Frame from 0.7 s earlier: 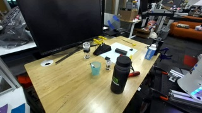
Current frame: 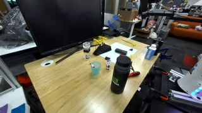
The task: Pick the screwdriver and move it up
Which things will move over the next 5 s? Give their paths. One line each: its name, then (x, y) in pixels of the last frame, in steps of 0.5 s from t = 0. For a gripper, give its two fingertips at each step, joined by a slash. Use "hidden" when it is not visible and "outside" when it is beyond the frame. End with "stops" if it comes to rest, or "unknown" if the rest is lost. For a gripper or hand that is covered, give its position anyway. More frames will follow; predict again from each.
gripper: (142, 15)/(143, 18) (140, 23)/(139, 27) (139, 29)/(137, 32) (136, 34)/(133, 36) (133, 46)/(128, 47) (132, 46)/(127, 48) (129, 50)/(124, 52) (127, 55)/(121, 57) (126, 57)/(123, 58) stops

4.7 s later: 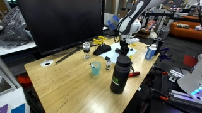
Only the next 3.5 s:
red-handled screwdriver: (125, 57) (123, 53) (120, 50) (117, 48) (111, 52) (105, 56) (103, 59) (105, 61)
gripper: (125, 58)/(123, 59) (125, 53)/(123, 53) (122, 48)/(121, 49) (115, 47)/(115, 48) (106, 52)/(107, 53) (100, 57)/(102, 58) (100, 57)/(103, 58) (100, 53)/(104, 55)

